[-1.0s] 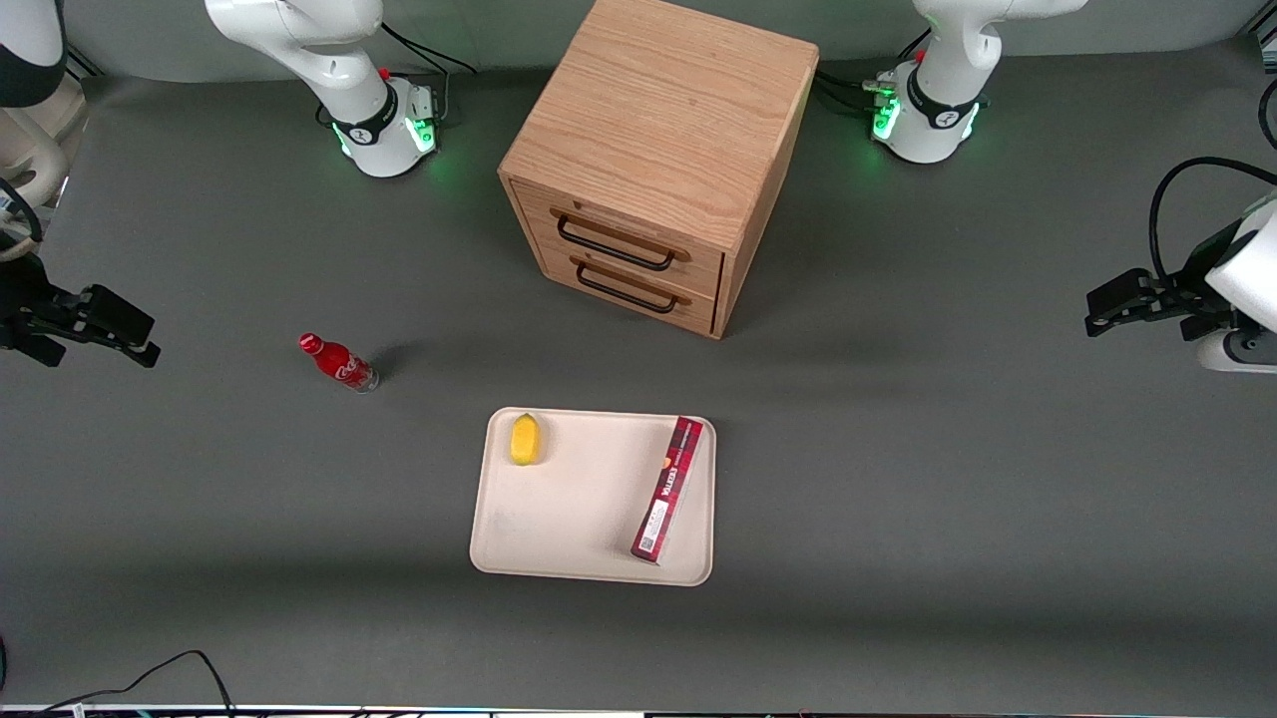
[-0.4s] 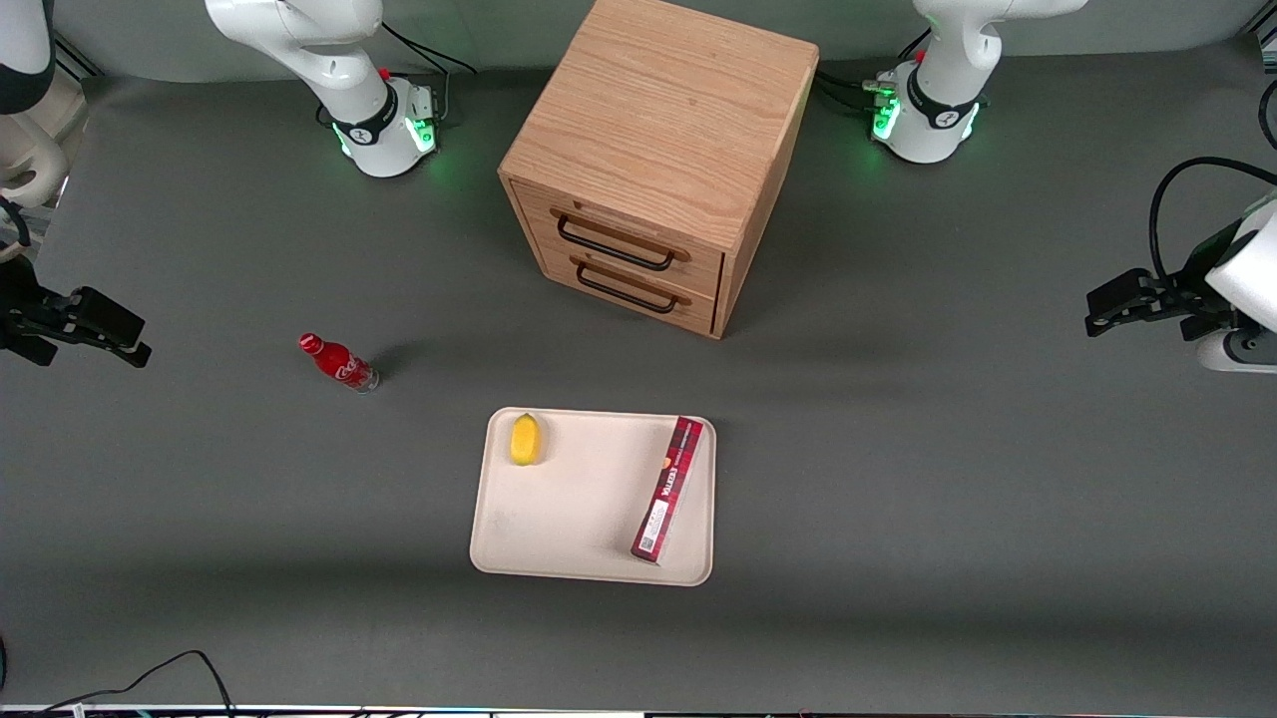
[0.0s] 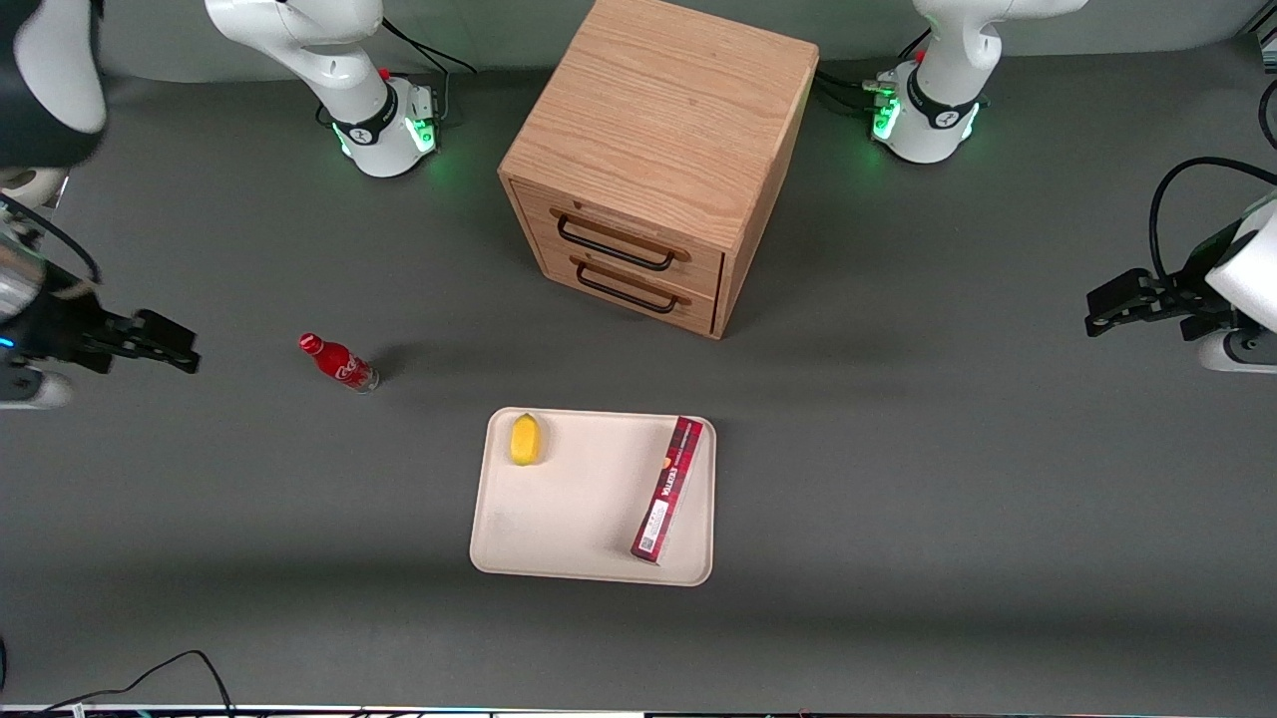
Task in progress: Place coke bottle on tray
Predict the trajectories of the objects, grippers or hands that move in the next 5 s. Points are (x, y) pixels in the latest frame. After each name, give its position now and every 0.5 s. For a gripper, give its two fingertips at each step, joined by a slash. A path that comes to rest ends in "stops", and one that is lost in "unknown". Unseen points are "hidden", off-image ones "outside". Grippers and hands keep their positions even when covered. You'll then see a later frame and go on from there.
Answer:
red coke bottle: (341, 365) (341, 365) (341, 365) (341, 365) (341, 365) (355, 361) (396, 381) (476, 480) (504, 511) stops
gripper: (117, 366)/(196, 366) (237, 379)/(303, 374) (270, 351)/(323, 346) (286, 351)/(323, 347) (300, 354)/(318, 352) (312, 353)/(330, 351) (352, 375)/(374, 374) (448, 478)/(469, 477) (472, 507)/(498, 507) (381, 482)/(452, 486) (178, 377)/(256, 384)

